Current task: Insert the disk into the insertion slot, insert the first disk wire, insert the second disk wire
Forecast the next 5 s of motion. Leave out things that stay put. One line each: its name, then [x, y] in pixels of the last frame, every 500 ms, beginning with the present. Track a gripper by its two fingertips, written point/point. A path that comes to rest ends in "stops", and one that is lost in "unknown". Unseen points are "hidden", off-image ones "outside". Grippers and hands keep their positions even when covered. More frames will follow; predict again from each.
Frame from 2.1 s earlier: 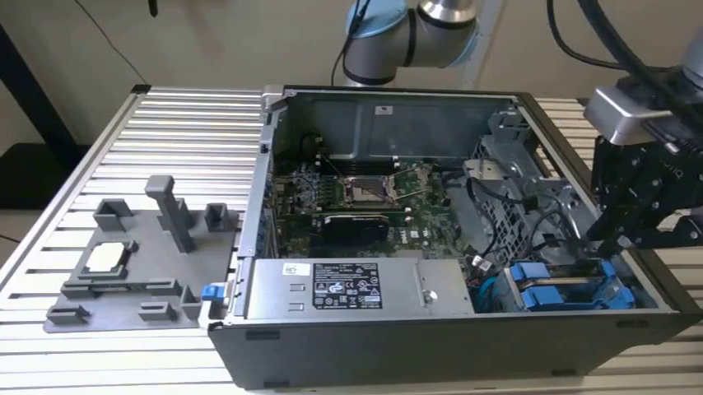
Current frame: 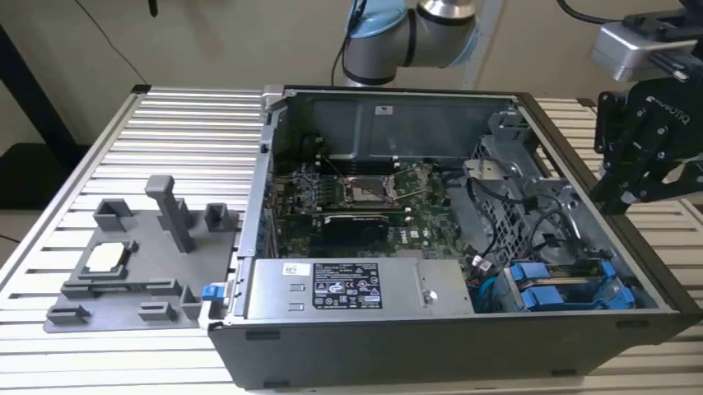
gripper: [600, 199]/[610, 211] [585, 188]/[594, 200] [565, 188]/[574, 199] [551, 190]/[559, 201] [537, 192]/[545, 203] [524, 195]/[532, 206] [517, 199]/[524, 210] [511, 201]/[519, 212] [521, 205]/[529, 215] stops

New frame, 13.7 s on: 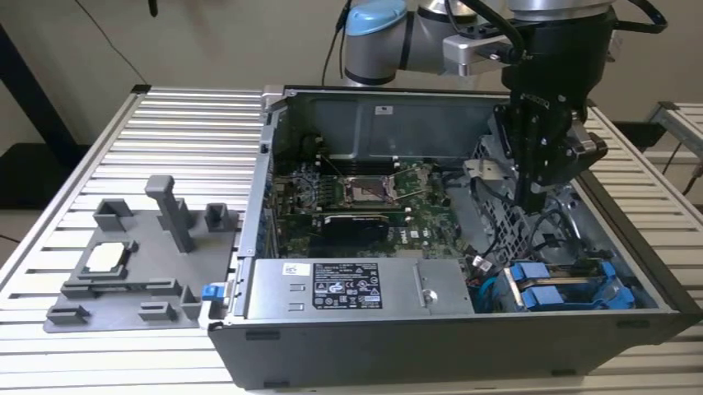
black disk cable with connector: [500, 199] [506, 204] [512, 210] [518, 216] [529, 226] [538, 233] [543, 235] [537, 229] [529, 221] [523, 215] [522, 211]
gripper: [527, 206]/[530, 209] [532, 210]/[536, 214] [545, 226]/[548, 229] [557, 245]/[561, 249] [570, 262]/[574, 266] [582, 275]/[586, 279] [585, 277]/[590, 281] [576, 265]/[581, 270] [567, 252]/[571, 257] [559, 239]/[562, 244] [560, 234]/[564, 239]

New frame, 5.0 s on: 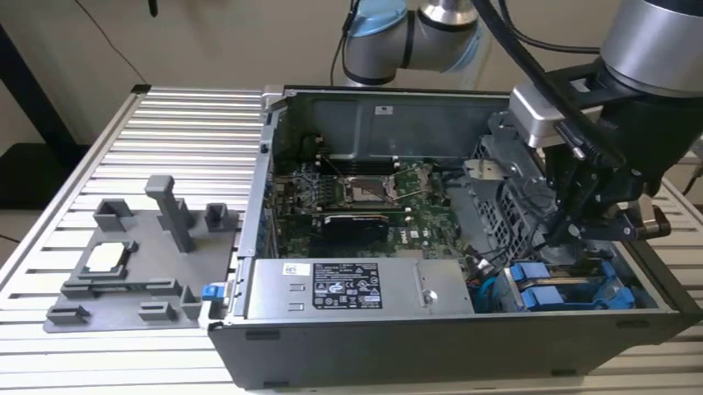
gripper: [560, 234]/[564, 239] [564, 235]/[567, 240] [565, 236]/[568, 241] [568, 237]/[571, 242] [571, 238]/[575, 243] [571, 240]/[574, 245] [573, 243]/[576, 248] [571, 248]/[573, 253] [569, 252]/[572, 256] stops

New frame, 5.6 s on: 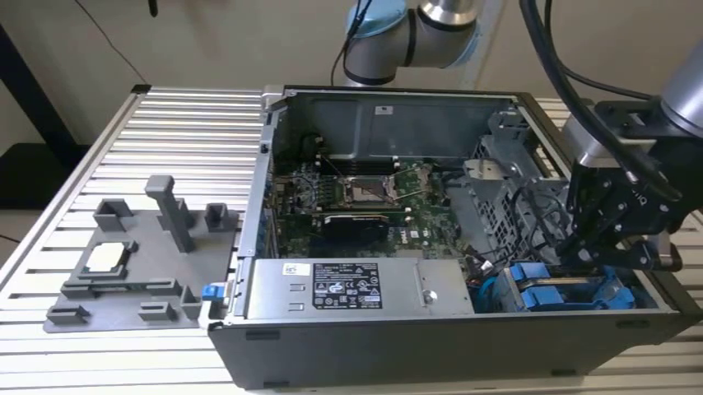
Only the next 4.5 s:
gripper: [568, 258]/[570, 263] [568, 260]/[570, 265] [566, 262]/[569, 267] [565, 264]/[567, 269] [565, 264]/[567, 269] [564, 261]/[569, 272] [566, 258]/[571, 269] [569, 254]/[574, 265] [579, 242]/[585, 253] [590, 228]/[597, 239]

